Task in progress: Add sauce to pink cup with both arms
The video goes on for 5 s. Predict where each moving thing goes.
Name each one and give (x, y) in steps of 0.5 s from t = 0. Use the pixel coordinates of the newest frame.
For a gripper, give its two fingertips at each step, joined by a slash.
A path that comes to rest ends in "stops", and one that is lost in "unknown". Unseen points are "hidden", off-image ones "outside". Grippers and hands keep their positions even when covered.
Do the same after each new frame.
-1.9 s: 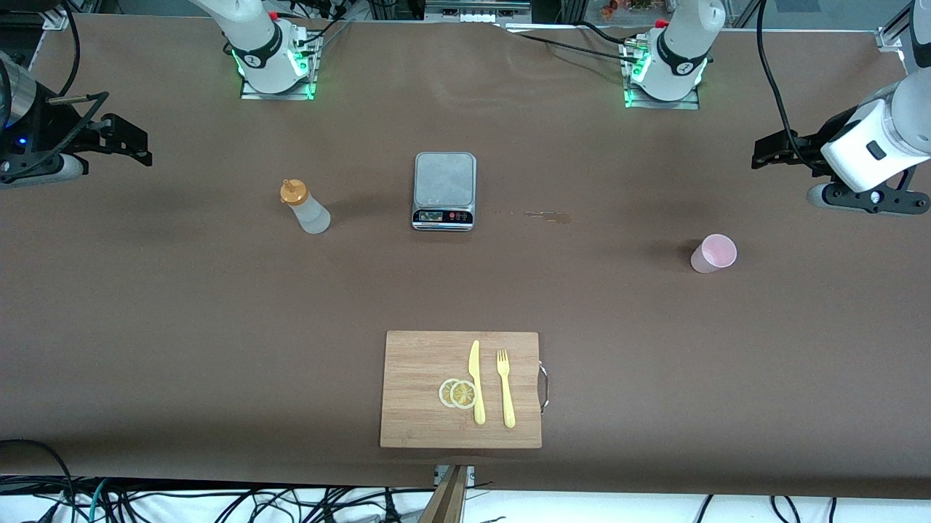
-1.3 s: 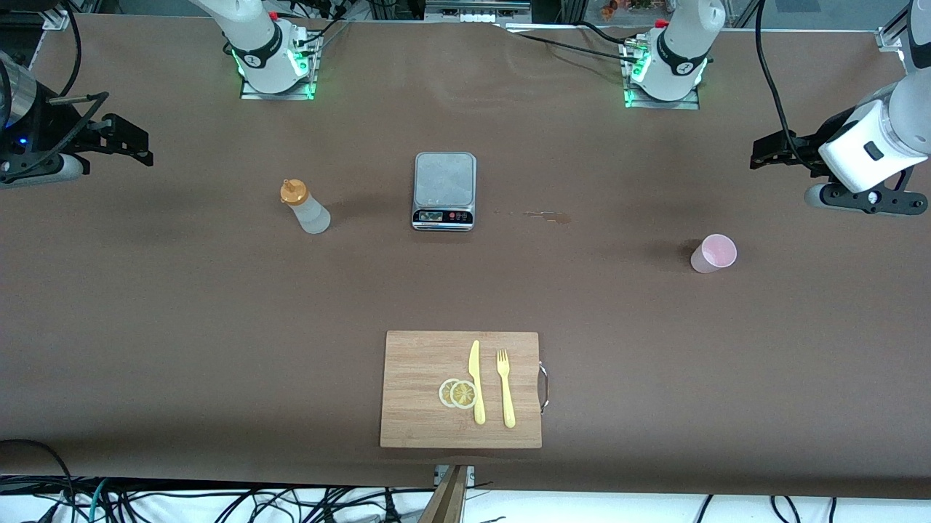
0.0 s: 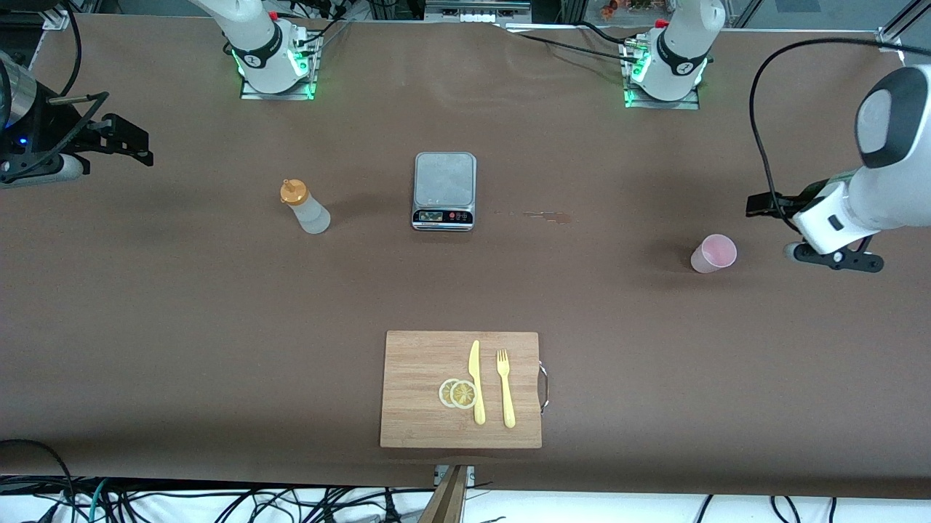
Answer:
pink cup: (713, 254) (713, 254) (713, 254) (713, 254) (713, 254) (713, 254) (714, 251) (690, 253) (656, 257) (544, 213) hidden
robot's left gripper: (749, 212)/(798, 219) (738, 229)/(781, 236) (726, 241)/(767, 247) (718, 250)/(757, 256) (722, 249)/(761, 255) (720, 247)/(753, 253) (729, 250)/(740, 251) (734, 252)/(736, 253) (675, 257)/(676, 258) (554, 209)/(556, 210) (486, 173)/(487, 173)

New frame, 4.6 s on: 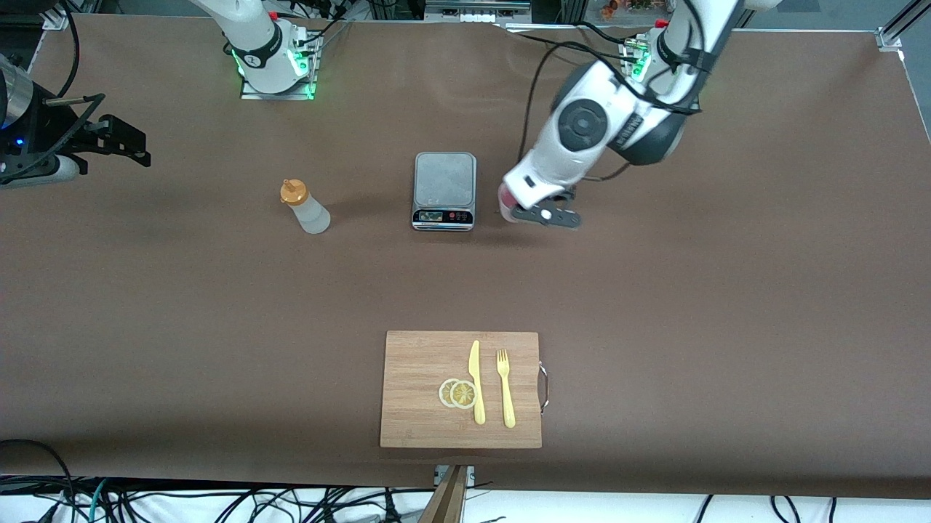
pink cup: (515, 200) hidden hidden hidden hidden (444, 176) stops
robot's left gripper: (532, 197)/(534, 197) (476, 169)/(478, 169) (459, 171)/(460, 171) (447, 172)/(467, 174) (459, 175)/(503, 177) (590, 213)/(640, 216) (722, 205)/(774, 212) (762, 179)/(814, 188) (770, 171)/(824, 180) stops
robot's right gripper: (87, 168)/(145, 161) (87, 168)/(145, 161) (87, 168)/(145, 161) (87, 168)/(145, 161) (80, 169)/(139, 163) (126, 173)/(181, 163) (146, 168)/(193, 142) (176, 188)/(207, 149) (201, 210)/(211, 166) (236, 225)/(231, 183) (283, 221)/(272, 185)

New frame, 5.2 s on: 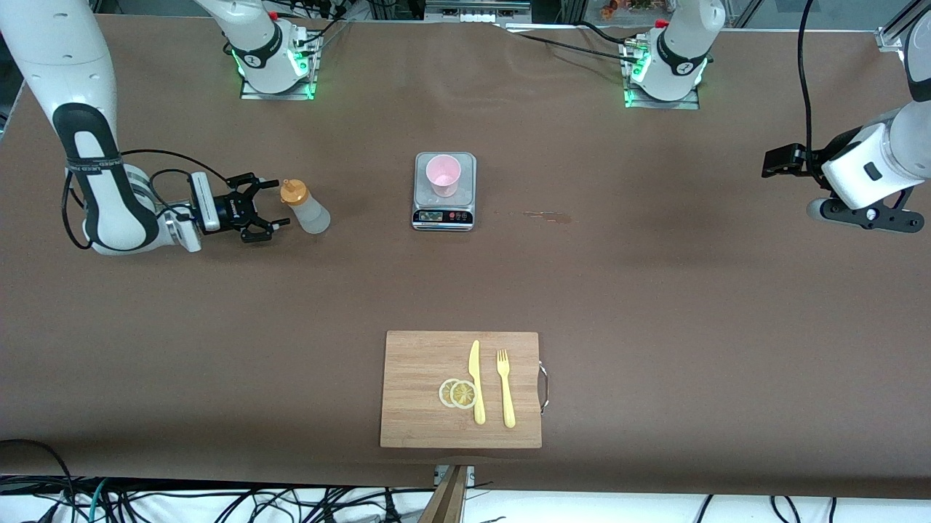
sauce bottle with orange cap: (305, 208) (305, 208) (305, 208) (310, 207) (314, 207) (319, 206) (348, 183) (365, 164) (369, 154) (378, 146) (385, 146)
robot's right gripper: (290, 218)/(280, 183) (301, 218)/(294, 183) (322, 225)/(316, 190) (327, 223)/(323, 196) (336, 228)/(334, 215) (338, 221)/(336, 210) (360, 190)/(360, 179) (363, 178)/(364, 167) (375, 167)/(378, 157) (377, 158)/(380, 149) (380, 160)/(382, 150)

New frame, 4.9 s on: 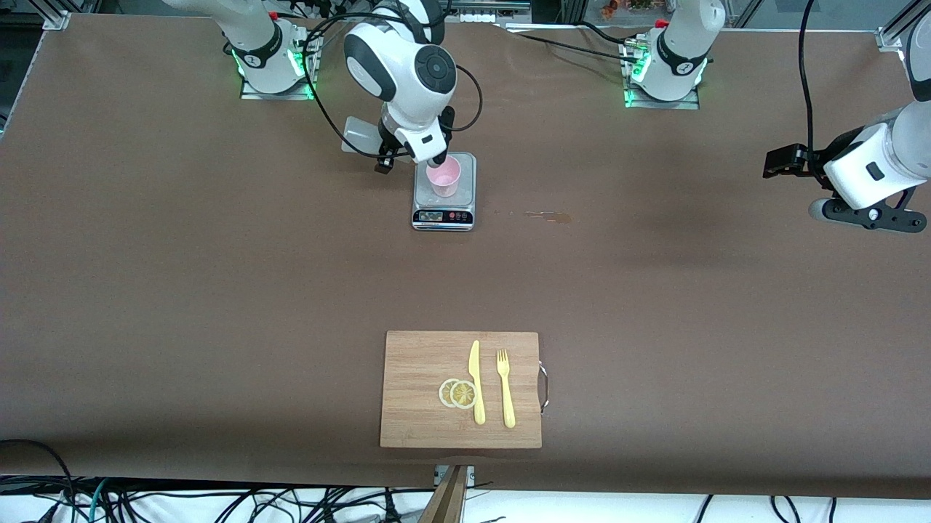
sauce bottle with orange cap: (384, 145) (388, 147) (378, 148) (367, 149) (354, 151) (300, 173) (246, 195) (210, 196) (212, 193) (224, 193) (228, 192)
robot's right gripper: (381, 158)/(383, 149) (382, 160)/(384, 150) (382, 160)/(384, 150) (381, 163)/(383, 153) (356, 164)/(358, 153) (311, 188)/(311, 176) (261, 212)/(258, 201) (227, 199)/(222, 190) (230, 188)/(225, 179) (247, 189)/(243, 181) (243, 200)/(229, 172)

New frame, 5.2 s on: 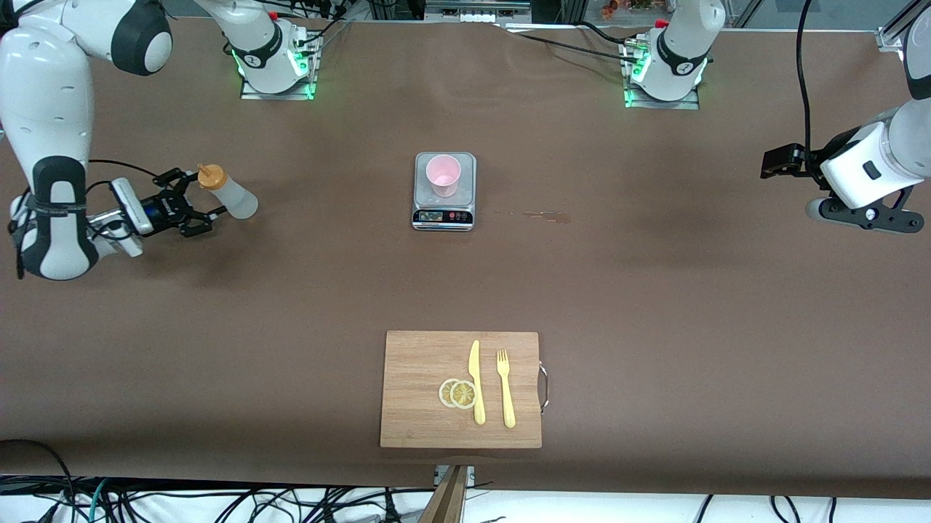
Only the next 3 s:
robot's right gripper: (227, 206)/(209, 173) (166, 222)/(147, 187) (107, 215)/(94, 169) (88, 194)/(100, 143) (93, 172)/(127, 128) (108, 169)/(153, 136) (91, 192)/(141, 165)

